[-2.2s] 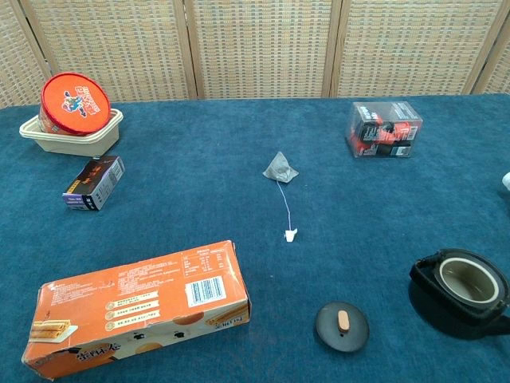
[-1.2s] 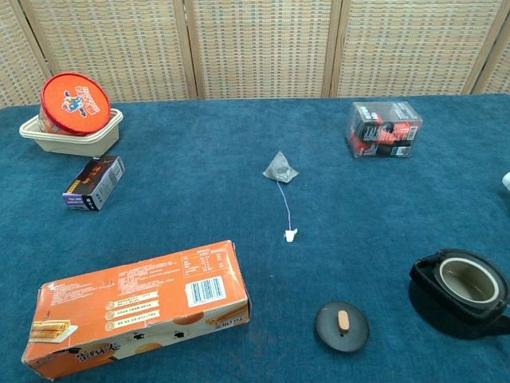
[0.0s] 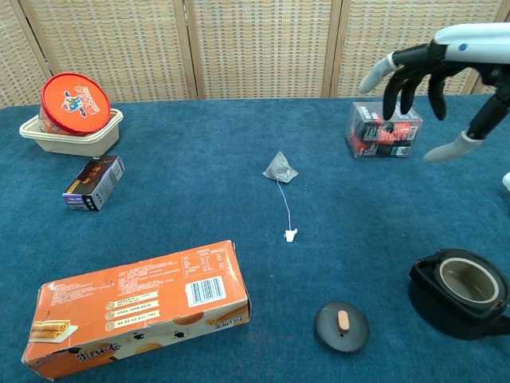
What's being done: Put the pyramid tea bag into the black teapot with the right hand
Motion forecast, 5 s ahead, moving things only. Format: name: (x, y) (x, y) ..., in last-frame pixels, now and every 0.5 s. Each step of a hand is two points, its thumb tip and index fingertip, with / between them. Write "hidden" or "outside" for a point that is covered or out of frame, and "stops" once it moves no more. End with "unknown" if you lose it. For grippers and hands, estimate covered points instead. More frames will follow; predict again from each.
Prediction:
right robot hand: (426, 158)/(362, 90) (357, 187)/(302, 138) (324, 207)/(286, 174) (314, 225)/(289, 201) (312, 237)/(295, 218) (308, 239)/(296, 224) (306, 241)/(296, 229) (302, 242)/(294, 231) (299, 241)/(293, 230) (294, 238)/(289, 228) (289, 230)/(287, 222)

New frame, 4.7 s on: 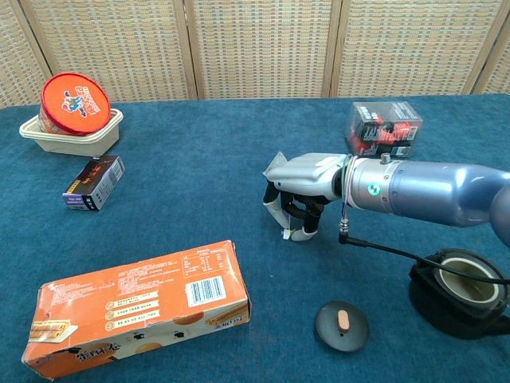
pyramid tea bag: (280, 168) (280, 168) (281, 169) (301, 206) (328, 230) (349, 210) (387, 195) (421, 192) (468, 225) (470, 222) (477, 243)
right robot hand: (292, 237)/(288, 227) (287, 226)/(286, 219) (294, 190)/(294, 184) (311, 147)/(312, 141) (340, 116)/(343, 109) (384, 105)/(387, 95) (446, 90)/(451, 80) (486, 94)/(488, 85) outside outside outside

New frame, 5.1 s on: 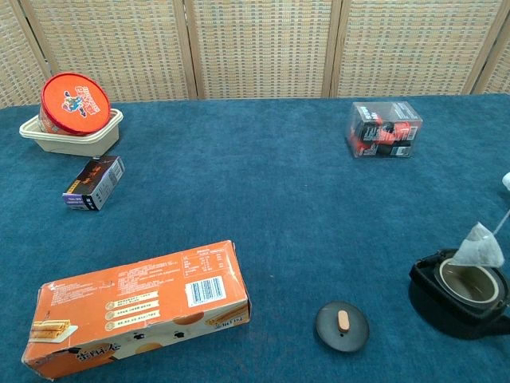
pyramid tea bag: (479, 250) (497, 244) (507, 259) (504, 263) (496, 268) (475, 276) (469, 278) stops
right robot hand: outside outside outside outside (508, 161)/(508, 152) (499, 173)/(504, 162) (499, 185)/(505, 176) (505, 168)/(479, 163) (508, 166)/(477, 148) (508, 209)/(483, 205) (508, 254)/(483, 260)

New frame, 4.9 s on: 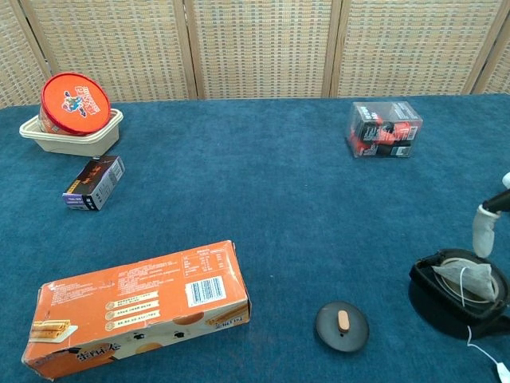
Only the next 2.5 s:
pyramid tea bag: (469, 278) (466, 283) (464, 286) stops
right robot hand: (508, 252)/(483, 255) (508, 263)/(481, 281) (507, 255)/(477, 283) (506, 231)/(473, 266) (508, 184)/(470, 199) (508, 156)/(469, 141)

